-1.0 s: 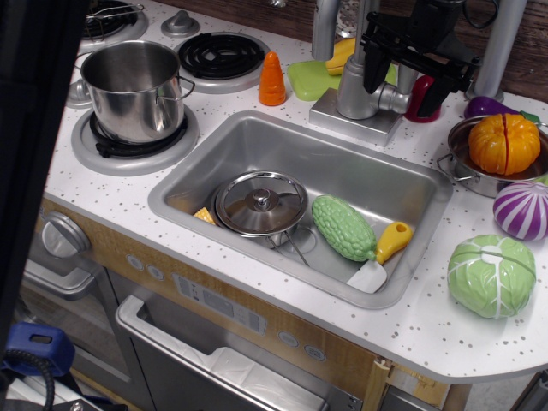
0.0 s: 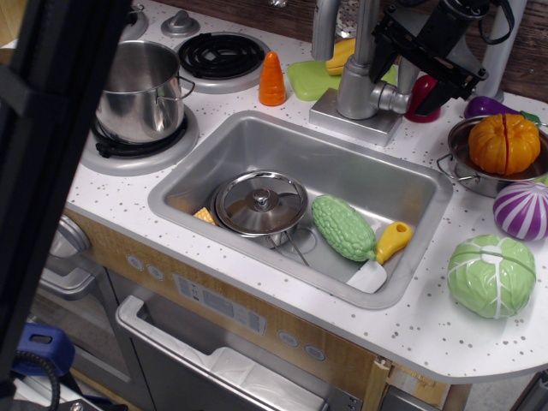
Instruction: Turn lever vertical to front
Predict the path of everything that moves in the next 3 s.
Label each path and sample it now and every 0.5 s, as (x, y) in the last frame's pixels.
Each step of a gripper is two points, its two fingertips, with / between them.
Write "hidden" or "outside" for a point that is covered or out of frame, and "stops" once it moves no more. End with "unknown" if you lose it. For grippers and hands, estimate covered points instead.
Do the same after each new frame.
silver faucet lever: (404, 82) (404, 82) (404, 82) (404, 82) (403, 84) (399, 92) (395, 100)
black robot gripper: (372, 82)/(420, 115) (381, 72)/(421, 98) (390, 61)/(422, 82) (398, 51)/(423, 66) (394, 59)/(419, 70) (388, 78)/(411, 87) (382, 95)/(405, 103)

